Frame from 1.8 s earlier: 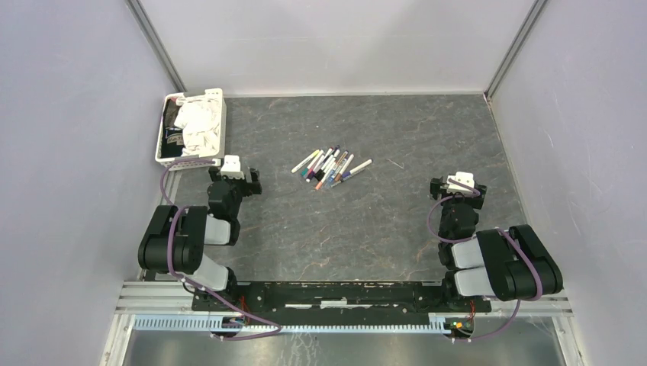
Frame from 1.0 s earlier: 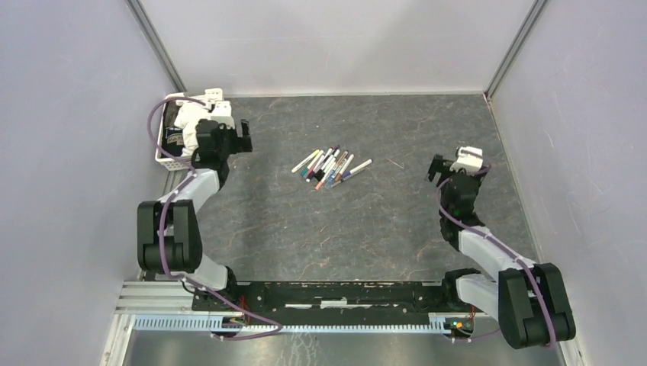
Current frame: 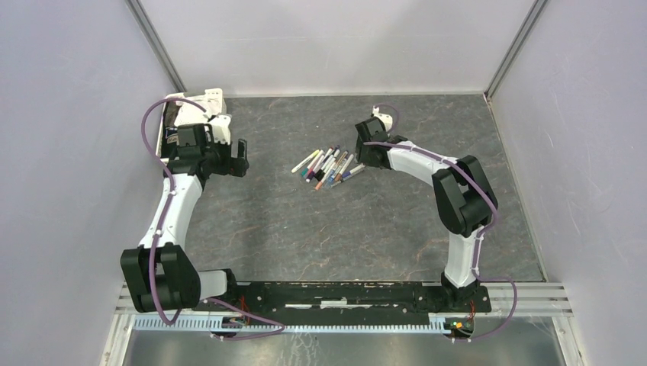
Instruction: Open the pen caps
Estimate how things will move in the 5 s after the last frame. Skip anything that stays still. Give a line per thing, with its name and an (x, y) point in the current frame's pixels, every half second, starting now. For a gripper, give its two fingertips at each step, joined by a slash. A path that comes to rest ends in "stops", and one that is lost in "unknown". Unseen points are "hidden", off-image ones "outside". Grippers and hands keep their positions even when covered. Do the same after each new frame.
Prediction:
white marker with blue tip: (360, 167) (360, 167) (361, 167) (355, 167) (338, 164) (322, 162) (315, 158) (314, 156) (311, 162) (306, 180) hidden
dark blue pen cap: (347, 174) (347, 174) (352, 178) (350, 180) (334, 179) (318, 179) (310, 176) (308, 175) (301, 178) hidden hidden
thin grey pen: (349, 178) (349, 178) (352, 184) (362, 197) (380, 224) (399, 251) (412, 269) (416, 273) (411, 267) stops
robot's left gripper: (221, 160)/(247, 165) (229, 163)/(253, 171) (233, 166)/(257, 175) (236, 168)/(258, 179) (240, 157)/(261, 169) (287, 162)/(303, 179) (299, 163)/(313, 178) (309, 181)/(314, 187) (304, 185)/(305, 185) (280, 193)/(281, 194) (282, 204)/(282, 205)
robot's right gripper: (361, 159)/(378, 161) (360, 159)/(374, 163) (364, 158)/(371, 160) (367, 158)/(367, 158) (362, 148)/(362, 148) (327, 146)/(327, 146) (320, 143)/(320, 143) (322, 142)/(322, 142) (321, 148)/(326, 150) (324, 158)/(339, 148) (302, 197)/(307, 189)

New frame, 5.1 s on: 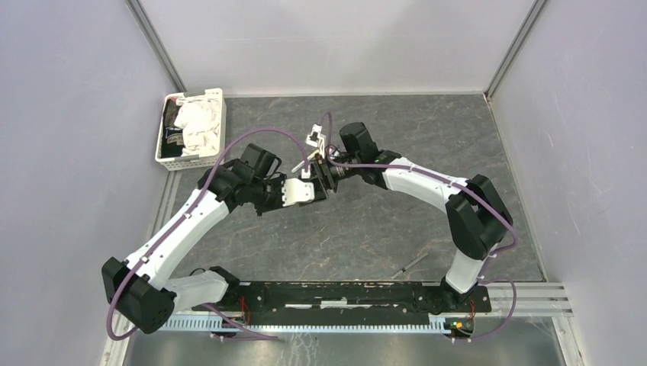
white marker with blue tip: hidden hidden (315, 204) (315, 205) (313, 206) (312, 206) hidden (346, 193) (377, 183) hidden hidden
robot's left gripper: (281, 204)/(281, 205) (281, 202)/(281, 207) (294, 202)/(295, 215) (298, 209)/(298, 211) (295, 208)/(295, 211) (294, 208)/(294, 210) (298, 195)/(298, 198) (262, 188)/(262, 190) (275, 197)/(276, 198) (274, 191)/(276, 192) (270, 188)/(278, 196)
robot's right gripper: (300, 203)/(304, 195) (303, 204)/(303, 203) (314, 210)/(314, 209) (313, 210)/(313, 209) (304, 209)/(304, 199) (298, 211)/(298, 210) (306, 200)/(306, 199) (337, 207)/(338, 206) (389, 183)/(391, 182) (405, 182)/(407, 181) (404, 184)/(407, 183)

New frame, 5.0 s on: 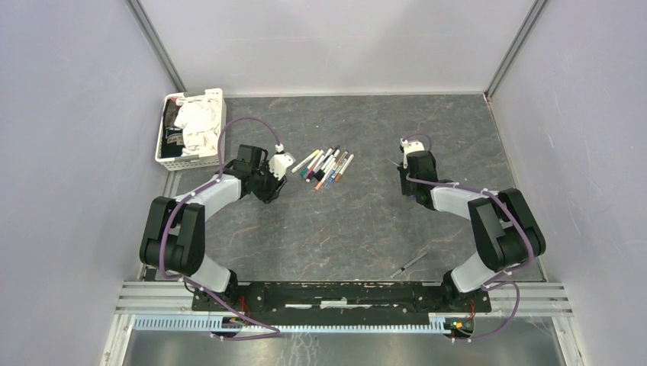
white marker with orange-brown cap: (344, 168) (344, 168) (344, 168) (344, 168) (344, 168) (347, 169) (355, 171) (351, 165) (307, 163) (296, 161) (297, 164)
robot's left gripper: (271, 188)/(278, 196) (264, 176)/(279, 191) (242, 135)/(264, 151) (239, 145)/(261, 160) (247, 151)/(267, 167) (247, 155)/(267, 170) (252, 157)/(270, 173) (253, 152)/(272, 168) (284, 169)/(294, 189) (297, 177)/(302, 187) (298, 182)/(299, 183)
robot's right gripper: (405, 184)/(407, 184) (402, 185)/(411, 183) (383, 169)/(397, 166) (346, 163)/(356, 161) (344, 158)/(354, 157) (349, 160)/(354, 159) (358, 163)/(358, 163) (354, 157)/(354, 157) (302, 148)/(302, 148) (297, 148)/(297, 148) (302, 152)/(302, 152)

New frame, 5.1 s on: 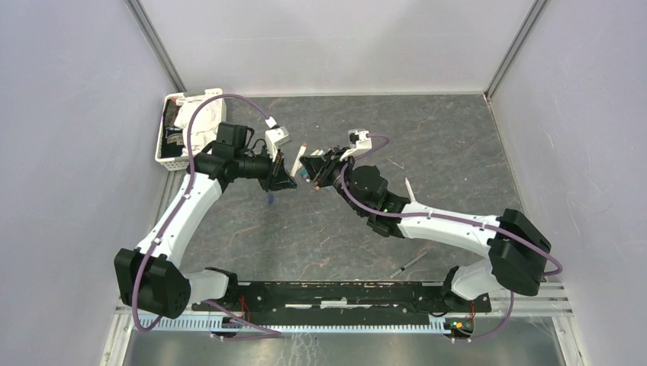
white marker with orange-brown cap: (297, 165) (290, 178) hidden hidden hidden (306, 210) (307, 212) (306, 214) (308, 206) (331, 207) (319, 213)
robot's left gripper: (295, 182)/(296, 184) (278, 192)/(279, 194) (274, 197)/(275, 199) (275, 199)/(275, 202) (287, 207)/(286, 216) (294, 212)/(294, 216) (292, 214)/(292, 217) (289, 215)/(288, 219) (288, 207)/(287, 210) (258, 187)/(258, 187) (281, 196)/(279, 212)
robot's right gripper: (303, 155)/(307, 155) (303, 135)/(316, 132) (292, 188)/(301, 185) (290, 203)/(291, 202) (308, 218)/(308, 218) (307, 214)/(307, 214) (295, 214)/(295, 209) (296, 218)/(296, 217) (299, 213)/(299, 212) (328, 213)/(329, 212) (310, 216)/(311, 216)

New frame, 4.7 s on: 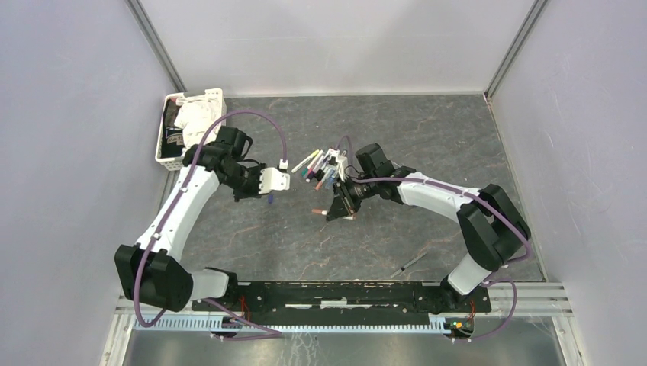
white marker with orange-brown cap: (333, 214) (306, 212) (304, 213) (317, 219) (341, 231) (319, 221) (303, 214) (298, 211) (299, 212) (308, 215) (314, 218)
robot's left gripper: (262, 194)/(261, 197) (286, 204)/(283, 220) (287, 210)/(286, 213) (290, 204)/(289, 207) (253, 198)/(253, 199) (282, 191)/(275, 223) (282, 187)/(275, 219) (281, 200)/(277, 215) (282, 205)/(281, 209) (280, 203)/(279, 207) (231, 185)/(231, 185)
robot's right gripper: (327, 218)/(327, 217) (296, 214)/(297, 213) (293, 215)/(293, 215) (302, 213)/(303, 212) (337, 237)/(338, 236) (301, 216)/(302, 216) (294, 217)/(294, 216) (287, 213)/(287, 213) (287, 215)/(287, 214) (289, 214)/(290, 213) (337, 252)/(338, 251)

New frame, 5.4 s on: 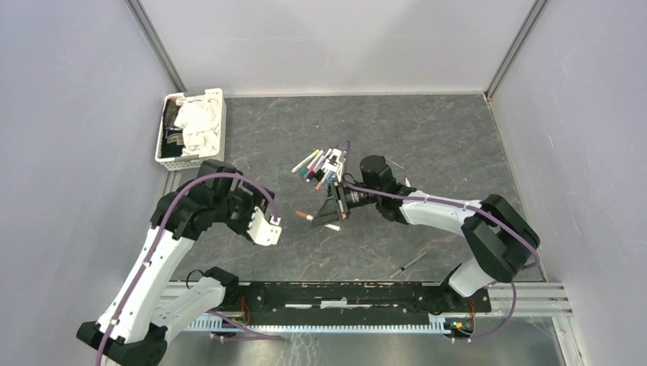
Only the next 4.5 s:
white marker with orange-brown cap: (317, 220) (298, 214) (297, 214) (298, 214) (300, 215) (318, 227) (329, 237) (304, 225) stops
robot's left gripper: (269, 191)/(260, 217) (286, 197)/(281, 208) (285, 200)/(283, 204) (284, 203)/(282, 207) (284, 203)/(283, 207) (251, 188)/(250, 191) (269, 188)/(260, 209) (287, 208)/(280, 225) (287, 212)/(285, 216) (287, 212)/(285, 216)
robot's right gripper: (311, 225)/(312, 225) (288, 214)/(288, 215) (287, 215)/(288, 215) (284, 212)/(286, 212) (286, 221)/(286, 221) (310, 232)/(311, 231) (319, 245)/(319, 245) (286, 230)/(287, 229) stops

